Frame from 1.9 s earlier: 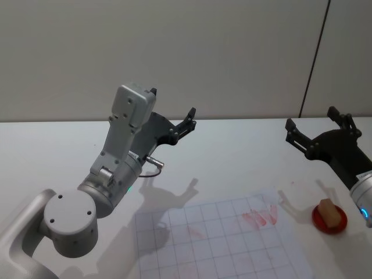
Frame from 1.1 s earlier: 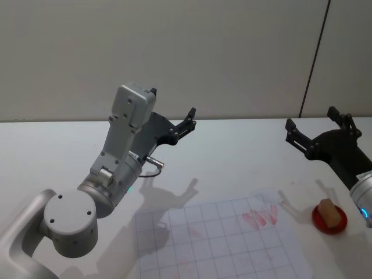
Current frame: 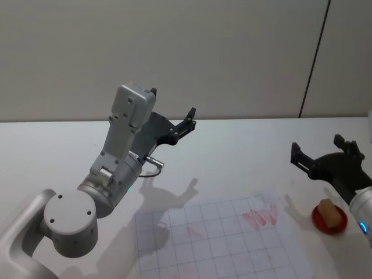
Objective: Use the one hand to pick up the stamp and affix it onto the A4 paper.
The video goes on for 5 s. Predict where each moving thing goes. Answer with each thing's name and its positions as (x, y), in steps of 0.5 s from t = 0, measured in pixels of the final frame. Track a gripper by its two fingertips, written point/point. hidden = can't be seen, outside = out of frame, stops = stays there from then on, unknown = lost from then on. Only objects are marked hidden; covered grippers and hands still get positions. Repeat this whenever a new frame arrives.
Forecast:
wooden stamp: (329, 213) (329, 213) (329, 213) (329, 213) (329, 214) (329, 214) (329, 211) (330, 205) (330, 194) (318, 174) (283, 192)
robot's right gripper: (291, 149)/(331, 140) (306, 174)/(347, 167) (307, 192)/(347, 185) (304, 205)/(342, 197) (309, 210)/(332, 205) (318, 212)/(327, 210) (321, 216)/(330, 214) (321, 217)/(330, 215) (322, 191)/(330, 189) (311, 172)/(320, 169) (275, 193)/(283, 189)

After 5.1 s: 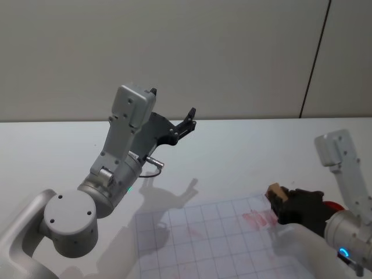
wooden stamp: (276, 196) (253, 208) (242, 212) (239, 215) (241, 213) (245, 205) (248, 197) (260, 190) (284, 185) (310, 184) (326, 192)
gridded A4 paper: (217, 241) (217, 241) (217, 241) (217, 241) (219, 241) (221, 240) (224, 239) stops
robot's right gripper: (268, 197)/(275, 194) (245, 210)/(252, 206) (235, 214)/(242, 210) (232, 219)/(239, 214) (235, 221)/(242, 216) (241, 223)/(248, 219) (243, 216)/(250, 212) (244, 179)/(252, 175) (267, 174)/(275, 170) (301, 184)/(309, 181) (317, 192)/(325, 189)

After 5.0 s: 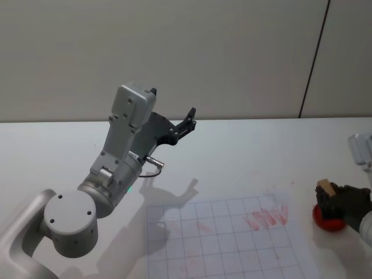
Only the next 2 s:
wooden stamp: (326, 192) (328, 201) (329, 208) (330, 211) (331, 213)
robot's right gripper: (317, 192)/(325, 189) (319, 201)/(328, 198) (321, 207)/(329, 204) (314, 210)/(340, 201) (313, 192)/(352, 178)

